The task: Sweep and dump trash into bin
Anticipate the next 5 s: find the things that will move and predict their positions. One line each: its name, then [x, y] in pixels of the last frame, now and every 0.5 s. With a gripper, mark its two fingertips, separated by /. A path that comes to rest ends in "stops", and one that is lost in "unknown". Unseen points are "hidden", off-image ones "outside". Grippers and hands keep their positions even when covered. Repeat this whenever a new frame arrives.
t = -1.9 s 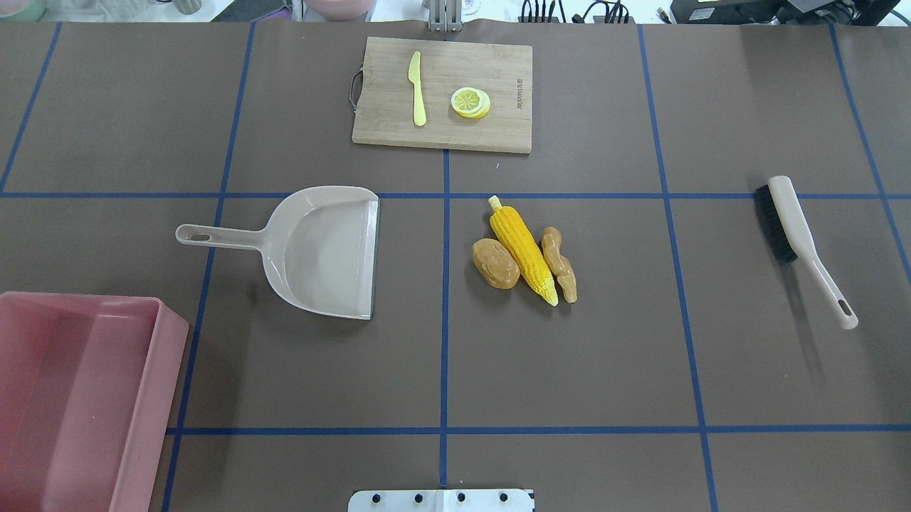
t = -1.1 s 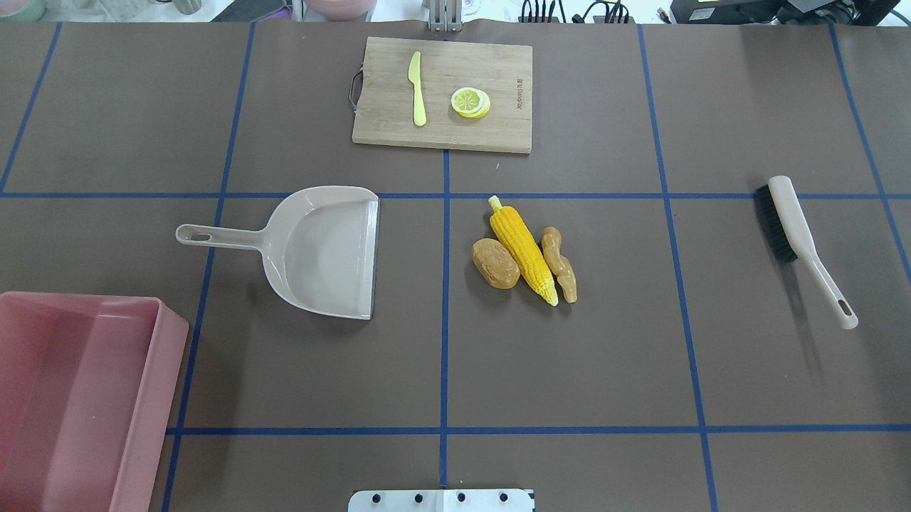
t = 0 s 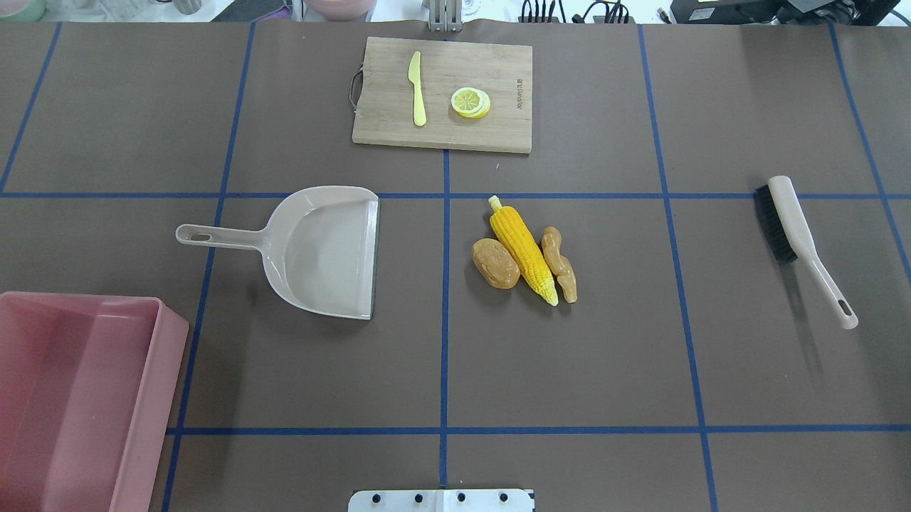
white brush with black bristles: [797, 239] [797, 239] [797, 239] [797, 239] [798, 239] [805, 238] [810, 226] [806, 202] [802, 186] [792, 185] [778, 190]
robot's left gripper: outside outside outside outside outside outside outside outside/[21, 139] [103, 173]/[142, 227] [160, 198]/[181, 259] [201, 192]/[207, 250]
robot's right gripper: outside outside [827, 268]/[884, 268] [817, 293]/[874, 293] [819, 306]/[868, 305] [828, 309]/[846, 309] [825, 305]/[843, 305] [821, 268]/[838, 268] [818, 259]/[835, 259] [815, 247]/[832, 248] [801, 243]/[817, 243]

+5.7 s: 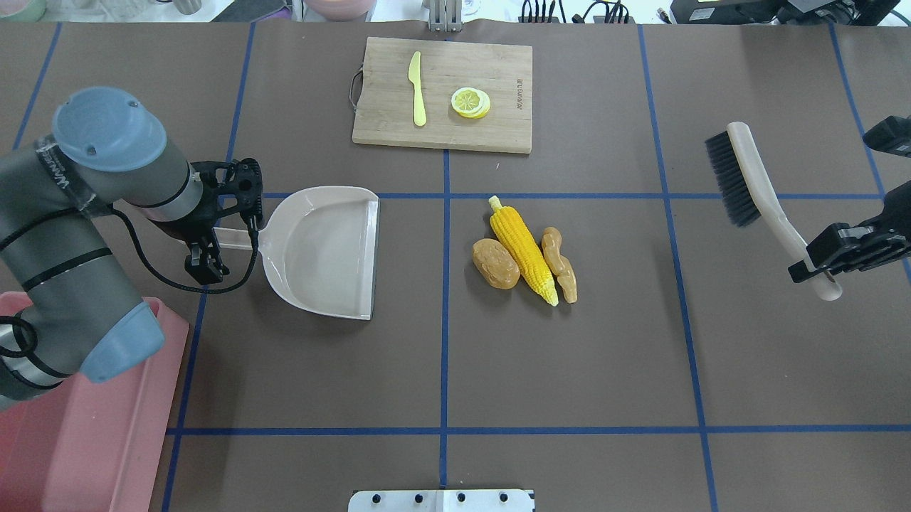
white dustpan: [310, 249] [310, 249] [310, 249] [311, 251] [318, 245] [350, 225] [382, 217] [399, 235] [413, 251] [415, 258] [418, 264]
white brush with black bristles: [759, 196] [713, 206] [641, 239] [624, 251] [612, 262] [605, 264] [602, 268] [601, 272] [598, 277] [588, 284] [578, 291]
robot's left gripper: [223, 225]/[225, 277] [234, 232]/[235, 282] [243, 233]/[244, 278] [247, 250]/[247, 275] [250, 252]/[250, 269] [282, 228]/[283, 245] [316, 217]/[317, 234] [341, 241]/[341, 258] [355, 253]/[355, 269] [357, 264]/[356, 281] [355, 263]/[354, 280]
robot's right gripper: [789, 277]/[802, 278] [745, 291]/[757, 290] [667, 318]/[678, 317] [644, 330]/[655, 331] [632, 339]/[642, 340] [625, 340]/[635, 341] [622, 343]/[633, 344] [618, 350]/[629, 353] [612, 354]/[622, 357] [604, 367]/[614, 369] [592, 372]/[602, 374]

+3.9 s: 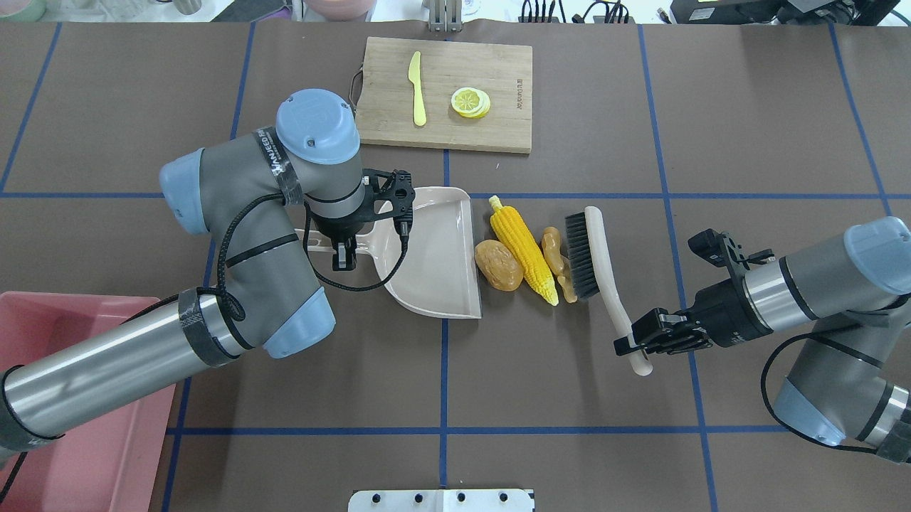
white brush with black bristles: [599, 276] [589, 283] [579, 290] [546, 292] [495, 290] [490, 276] [490, 262] [549, 258] [546, 252] [524, 241] [498, 258]
yellow corn cob: [522, 252] [519, 252] [515, 252] [493, 250] [455, 246] [444, 244] [434, 242] stops
brown potato: [498, 265] [496, 268] [494, 272] [468, 271] [423, 266] [405, 262] [390, 257] stops
tan ginger root: [559, 265] [555, 263] [550, 262] [527, 260] [488, 258] [484, 257] [483, 256] [483, 256] [483, 256] [483, 256] [470, 259]
robot's right gripper: [614, 353]/[624, 355] [604, 366]/[614, 368] [595, 372]/[605, 374] [558, 381]/[569, 383] [500, 374]/[512, 376] [464, 371]/[478, 372] [491, 345]/[505, 348] [563, 337]/[577, 339] [568, 323]/[580, 323] [544, 318]/[557, 318] [518, 341]/[531, 340]

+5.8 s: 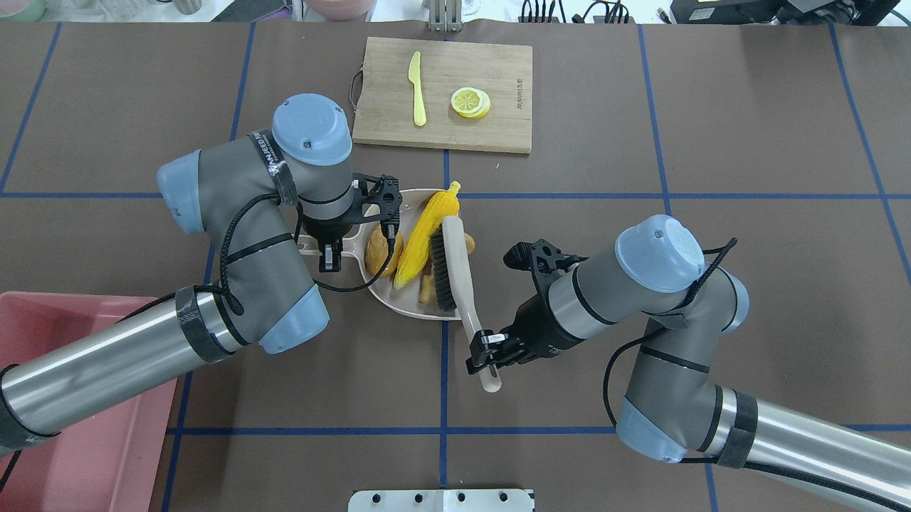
white dustpan: [403, 252] [404, 252] [412, 248] [425, 233] [394, 187] [334, 173] [259, 193] [180, 242] [112, 278] [66, 301] [32, 320]
white brush with black bristles: [457, 286] [452, 286] [483, 255] [565, 197] [673, 174] [740, 180] [759, 159] [733, 100] [796, 144] [856, 195] [894, 234]
yellow corn cob: [427, 235] [429, 234] [439, 230] [452, 214] [421, 167] [364, 151] [296, 172] [222, 220] [158, 259] [113, 284] [78, 303]
brown potato: [383, 250] [385, 249] [394, 244] [405, 230] [373, 188] [312, 176] [239, 197] [159, 242] [94, 279] [51, 301] [21, 317]
tan ginger root: [444, 266] [442, 267] [452, 263] [467, 247] [440, 202] [387, 190] [321, 214] [244, 265] [181, 307] [136, 332] [101, 350]
robot's left gripper: [337, 251]/[336, 267] [340, 249]/[339, 266] [347, 247]/[346, 264] [363, 235]/[363, 252] [334, 203]/[335, 221] [265, 171]/[268, 192] [182, 212]/[184, 233] [89, 257]/[89, 281] [26, 289]/[24, 315] outside outside
robot's right gripper: [470, 371]/[484, 371] [456, 378]/[470, 377] [490, 336]/[505, 337] [575, 282]/[588, 283] [693, 238]/[705, 240] [778, 271]/[790, 273] [779, 239]/[791, 241] [749, 179]/[762, 180] [821, 210]/[836, 207] [909, 282]/outside outside

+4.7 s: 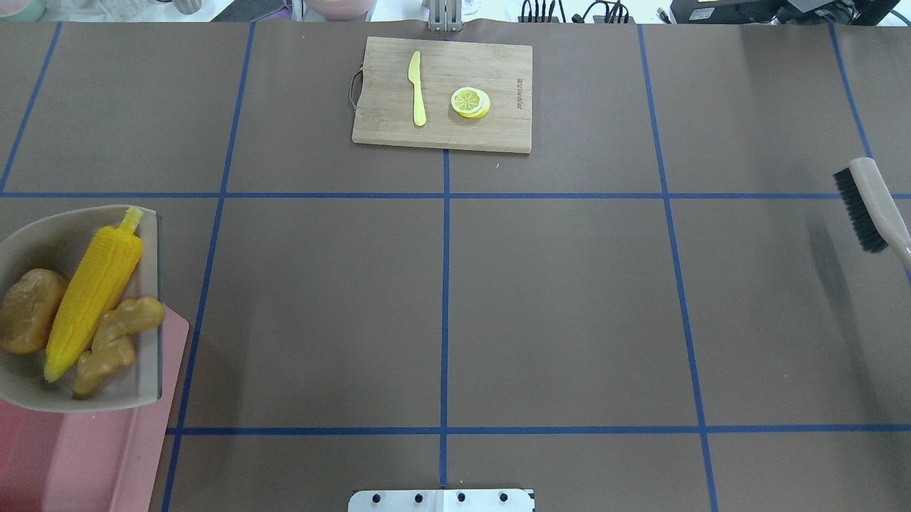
white dustpan: [46, 311] [20, 329] [0, 347] [0, 359] [0, 386] [0, 409] [0, 431] [0, 449] [0, 461] [0, 443] [0, 411]
white brush with black bristles: [885, 220] [900, 245] [910, 265] [910, 270] [904, 260] [897, 252] [892, 249] [888, 248] stops
yellow corn cob: [93, 294] [65, 313] [42, 331] [31, 337] [17, 361] [2, 383] [28, 400] [77, 410] [103, 421] [94, 427] [82, 431]
brown potato: [31, 310] [13, 326] [0, 342] [0, 353] hidden hidden hidden [14, 394] [26, 406] [37, 407] [38, 407]
tan ginger root: [115, 343] [88, 358] [63, 375] [48, 389] [32, 410] [15, 424] hidden hidden hidden hidden [121, 474]
robot's right gripper: outside outside outside outside outside outside outside outside [909, 320]/outside [898, 308]/outside outside

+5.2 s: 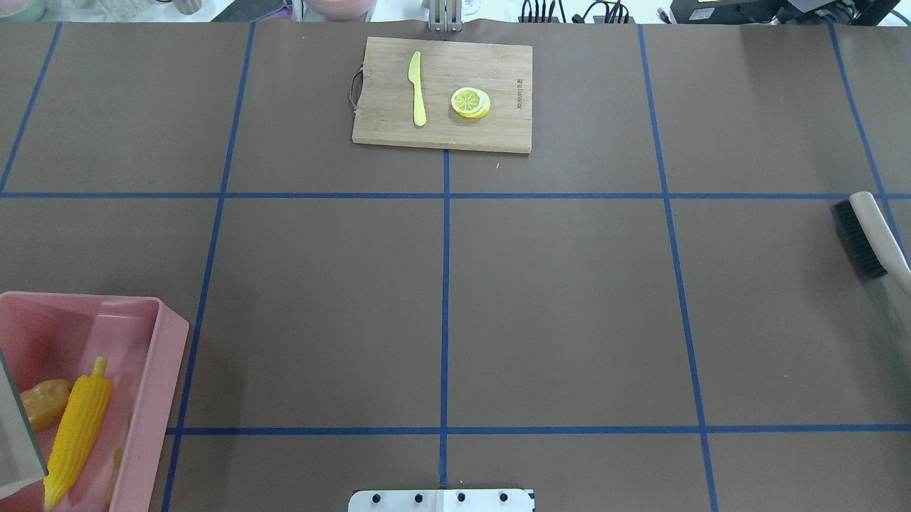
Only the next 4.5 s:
white dustpan: [0, 401] [0, 331] [12, 258] [64, 177] [158, 159] [240, 213] [311, 258] [339, 279] [363, 299] [369, 308]
robot's left gripper: outside outside outside outside [76, 198]/[84, 217] [162, 220]/[160, 241] [250, 248]/[245, 267] [285, 279]/[283, 298] [297, 292]/[295, 311] [304, 298]/[301, 317]

